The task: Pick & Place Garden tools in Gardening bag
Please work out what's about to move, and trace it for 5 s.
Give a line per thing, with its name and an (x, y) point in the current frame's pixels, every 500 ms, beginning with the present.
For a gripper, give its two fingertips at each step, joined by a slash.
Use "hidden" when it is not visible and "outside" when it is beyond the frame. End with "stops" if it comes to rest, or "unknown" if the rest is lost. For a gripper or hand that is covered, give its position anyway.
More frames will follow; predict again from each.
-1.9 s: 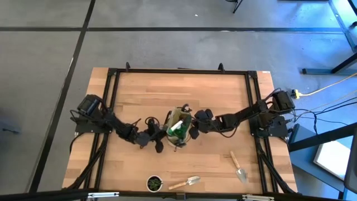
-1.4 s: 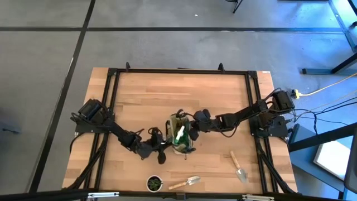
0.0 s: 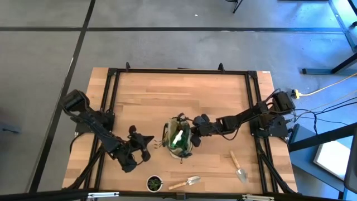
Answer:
robot's right gripper: (188, 131)/(188, 131) (189, 128)/(189, 128) (185, 124)/(185, 124) (182, 126)/(182, 126) (183, 115)/(183, 115) (184, 109)/(184, 109) (187, 129)/(187, 129) (192, 150)/(192, 150) (195, 158)/(195, 158) (199, 166)/(199, 165) (200, 173)/(199, 167)

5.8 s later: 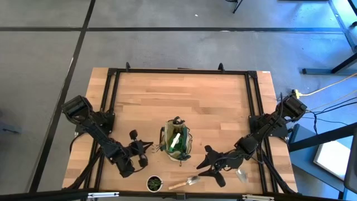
robot's left gripper: (153, 143)/(153, 143) (155, 148)/(155, 148) (158, 149)/(158, 151) (160, 145)/(162, 150) (157, 142)/(159, 147) (159, 141)/(161, 146) (157, 146)/(159, 151) (156, 146)/(159, 150) (160, 151)/(162, 156) (160, 150)/(162, 155) (160, 149)/(161, 152)

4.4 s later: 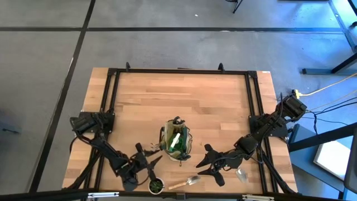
small hand rake: (162, 145) (162, 144) (162, 143) (162, 142) (162, 143) (162, 143) (162, 142) (162, 142) (161, 140) (160, 138) (159, 138)
robot's left gripper: (160, 151)/(163, 156) (160, 149)/(162, 153) (159, 146)/(161, 150) (159, 147)/(160, 150) (158, 144)/(159, 147) (156, 145)/(158, 148) (157, 146)/(158, 149) (157, 142)/(159, 145) (159, 138)/(161, 141) (157, 137)/(160, 141) (154, 130)/(160, 138)

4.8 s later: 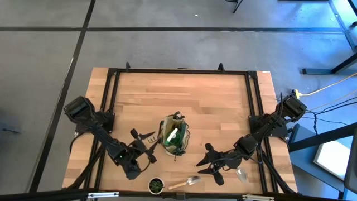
small hand rake: (159, 138) (159, 138) (159, 138) (159, 138) (159, 138) (159, 138) (159, 138) (158, 137) (152, 134) (146, 130) (146, 130)
robot's left gripper: (156, 132)/(161, 139) (152, 130)/(157, 138) (144, 139)/(147, 148) (146, 138)/(150, 145) (149, 136)/(153, 143) (153, 136)/(157, 143) (156, 136)/(159, 141) (160, 137)/(162, 138) (158, 133)/(159, 135) (152, 127)/(153, 129) (151, 129)/(152, 131)
robot's right gripper: (198, 172)/(197, 166) (198, 172)/(197, 166) (198, 172)/(197, 166) (198, 171)/(197, 165) (198, 171)/(197, 165) (198, 171)/(197, 165) (198, 171)/(197, 165) (198, 171)/(197, 165) (196, 172)/(195, 165) (192, 166)/(191, 160) (190, 163)/(190, 157)

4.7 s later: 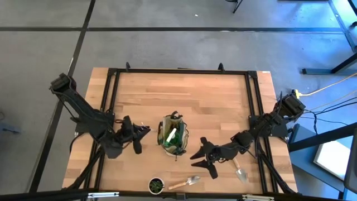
small hand rake: (144, 129) (147, 131) (151, 133) (158, 134) stops
robot's left gripper: (150, 128)/(151, 129) (153, 131)/(154, 133) (155, 132)/(155, 134) (160, 134)/(161, 136) (164, 132)/(164, 134) (164, 132)/(165, 133) (164, 132)/(165, 134) (163, 135)/(163, 136) (162, 133)/(163, 135) (164, 131)/(165, 133) (161, 129)/(162, 131)

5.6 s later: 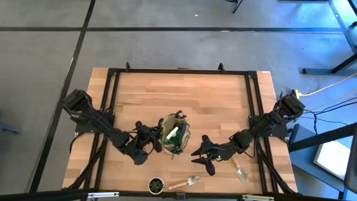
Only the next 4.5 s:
robot's left gripper: (162, 126)/(163, 127) (162, 124)/(164, 127) (159, 125)/(166, 132) (158, 129)/(163, 136) (155, 135)/(160, 142) (151, 141)/(151, 141) (154, 136)/(154, 136) (159, 132)/(159, 132) (162, 132)/(162, 132) (158, 131)/(158, 131)

